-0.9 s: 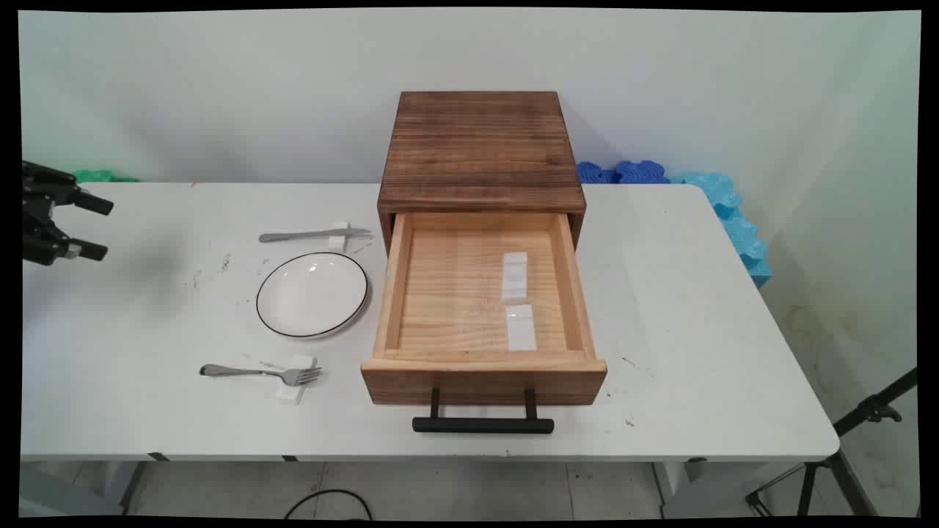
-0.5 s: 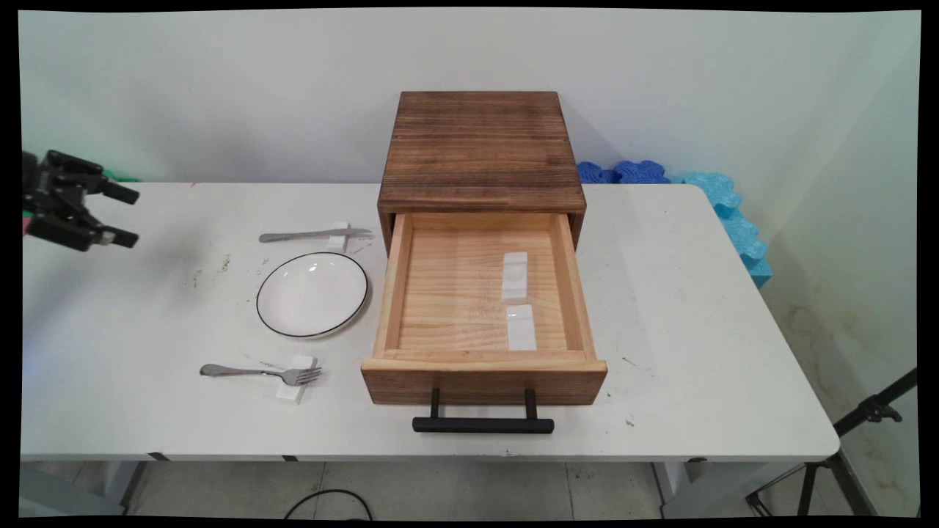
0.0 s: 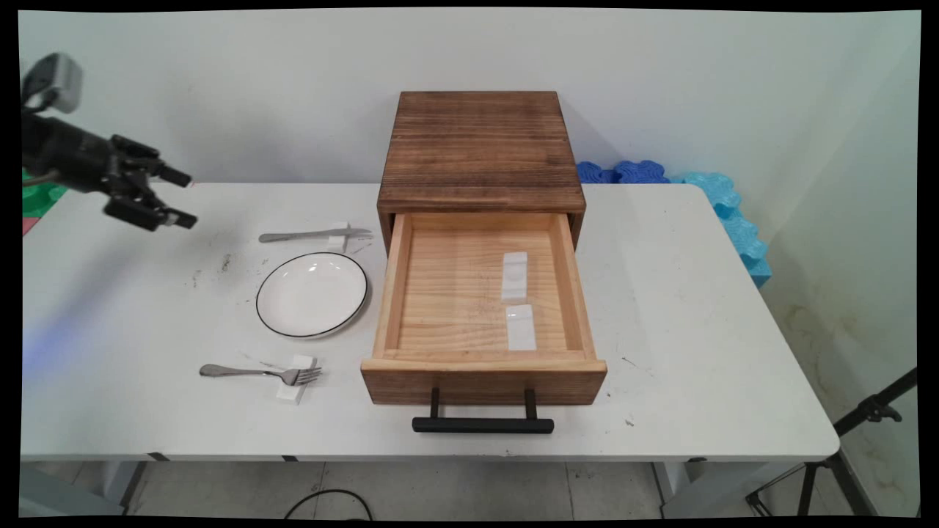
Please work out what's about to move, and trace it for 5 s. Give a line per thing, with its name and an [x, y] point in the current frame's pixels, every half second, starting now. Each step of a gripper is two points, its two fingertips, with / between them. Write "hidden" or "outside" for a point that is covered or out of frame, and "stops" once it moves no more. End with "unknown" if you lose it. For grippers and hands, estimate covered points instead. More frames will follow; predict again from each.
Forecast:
black robot gripper: [189, 182]/[195, 221] [235, 179]/[240, 220] [274, 186]/[276, 227] [299, 195]/[294, 236] [311, 202]/[304, 241] [316, 205]/[308, 244] [320, 207]/[311, 245] [321, 216]/[314, 243] [320, 226]/[316, 238] [318, 226]/[315, 234] [312, 217]/[308, 226]

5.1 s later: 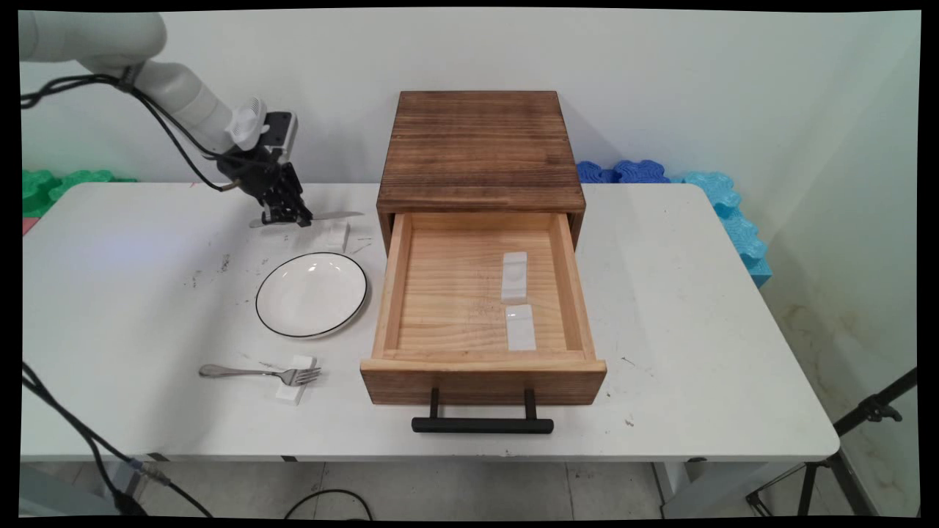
silver table knife: [305, 219] [298, 208] [305, 201] [342, 203] [387, 203] [431, 204] [465, 213] [480, 226] [486, 240] [491, 255] [494, 263]
black robot gripper: [311, 216]/[307, 224] [304, 206]/[300, 215] [311, 199]/[307, 210] [347, 202]/[342, 212] [390, 202]/[387, 213] [433, 204]/[429, 215] [466, 213]/[462, 223] [480, 225]/[478, 235] [486, 239]/[483, 249] [492, 253]/[489, 262] [494, 262]/[491, 271]

